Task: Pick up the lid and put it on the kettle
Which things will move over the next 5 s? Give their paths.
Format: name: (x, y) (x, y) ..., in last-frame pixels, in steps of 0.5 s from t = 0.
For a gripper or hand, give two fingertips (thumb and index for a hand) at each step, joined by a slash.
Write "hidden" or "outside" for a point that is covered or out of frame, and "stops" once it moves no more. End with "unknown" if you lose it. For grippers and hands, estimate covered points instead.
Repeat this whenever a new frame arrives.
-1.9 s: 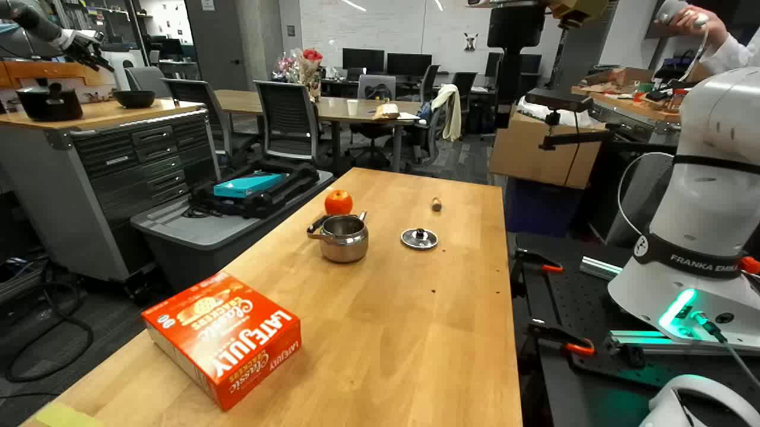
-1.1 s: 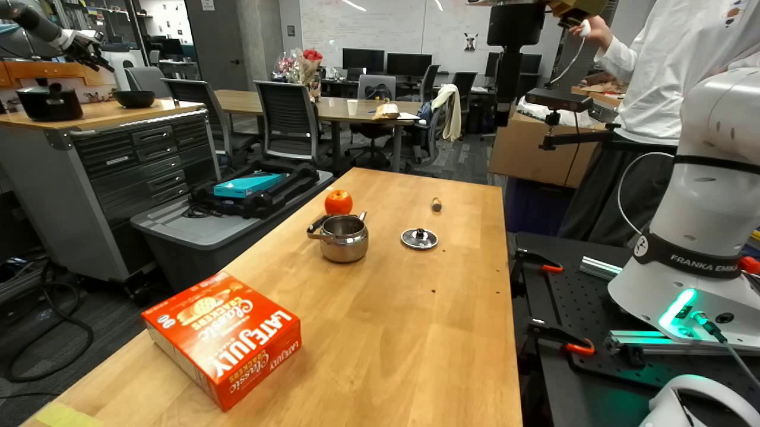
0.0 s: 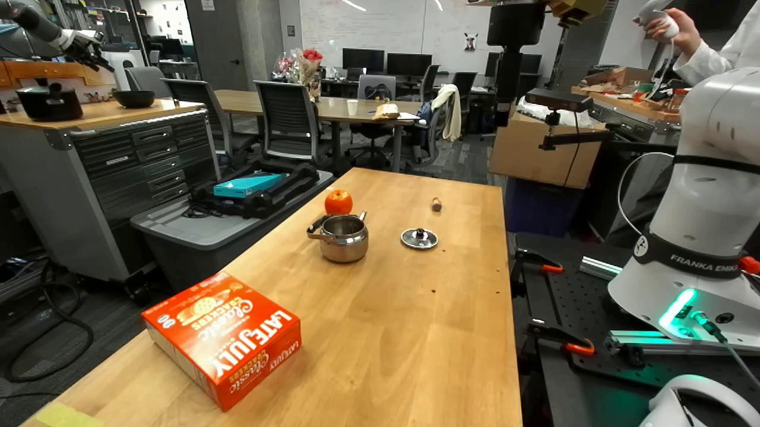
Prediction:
human hand: (663, 12)/(646, 26) (652, 17)/(636, 30) (642, 22)/(626, 33) (632, 27)/(616, 38) outside (636, 0)/(626, 4) (638, 0)/(625, 11) (634, 17)/(618, 30) (625, 36)/(607, 45) (627, 42)/(609, 51) (630, 48)/(612, 57)
gripper: (498, 114)/(499, 125) (498, 115)/(499, 126) (482, 105)/(477, 113) (470, 102)/(461, 108) (460, 104)/(450, 111) (461, 110)/(451, 117) (459, 137)/(444, 145) (452, 160)/(436, 169) (444, 177)/(428, 188) (440, 192)/(424, 205) (436, 204)/(422, 218)

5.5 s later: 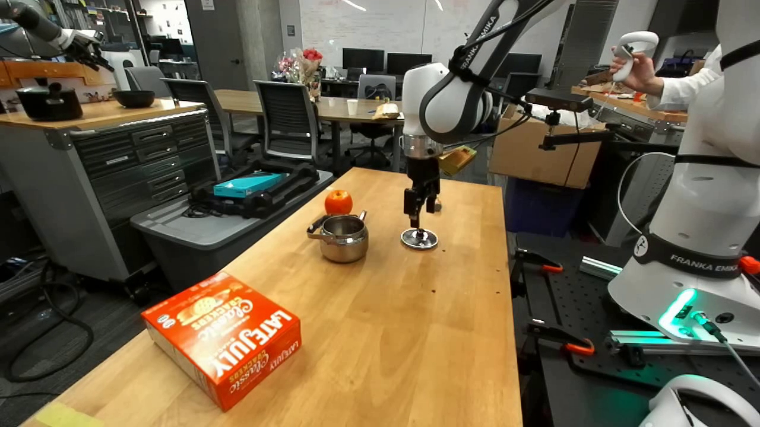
round metal lid with black knob: (418, 238) (418, 238) (418, 238) (418, 238) (419, 238) (422, 233) (428, 225) (432, 208) (427, 187) (406, 175) (385, 178)
human hand: (632, 53)/(614, 63) (628, 60)/(609, 69) (626, 65)/(607, 73) (629, 64)/(610, 72) (632, 58)/(613, 67) (640, 32)/(622, 42) (646, 7)/(628, 17) (636, 0)/(619, 5) (604, 0)/(589, 4) (589, 0)/(573, 5) (574, 5)/(558, 13)
gripper: (430, 213)/(416, 227) (428, 216)/(414, 230) (426, 221)/(412, 235) (421, 229)/(414, 236) (420, 231)/(416, 235) (423, 230)/(418, 234) (429, 218)/(424, 222) (433, 200)/(429, 205) (430, 179)/(426, 183) (407, 163)/(403, 167) (386, 168)/(382, 173)

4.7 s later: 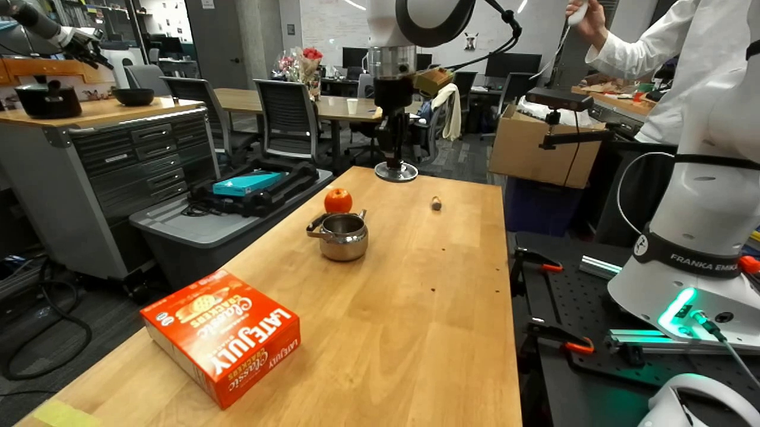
round metal lid with black knob: (395, 171) (376, 183) (351, 190) (344, 201) (344, 215) (344, 221) (343, 222) (341, 223) (341, 223) (346, 224) (353, 225)
human hand: (583, 0)/(568, 6) (567, 9)/(550, 19) (557, 19)/(540, 30) (556, 29)/(539, 39) (561, 33)/(544, 40) (565, 34)/(548, 41) (568, 35)/(551, 42) (571, 36)/(554, 44) (582, 30)/(565, 40) (596, 22)/(579, 30) (601, 16)/(584, 24)
gripper: (396, 163)/(392, 168) (376, 173)/(372, 178) (353, 180)/(349, 184) (344, 192)/(338, 196) (346, 208)/(341, 212) (347, 212)/(342, 217) (345, 213)/(340, 218) (342, 213)/(337, 218) (342, 213)/(337, 218) (348, 214)/(343, 219) (356, 216)/(351, 222)

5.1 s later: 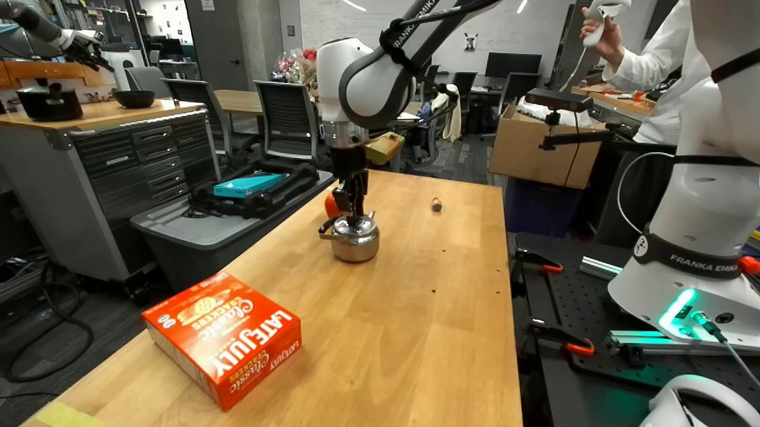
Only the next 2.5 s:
human hand: (602, 15)/(584, 24) (612, 0)/(596, 4) outside outside outside (646, 51)/(629, 62)
gripper: (359, 215)/(353, 223) (367, 200)/(354, 216) (389, 172)/(380, 189) (419, 160)/(415, 178) (436, 164)/(439, 181) (436, 164)/(440, 181)

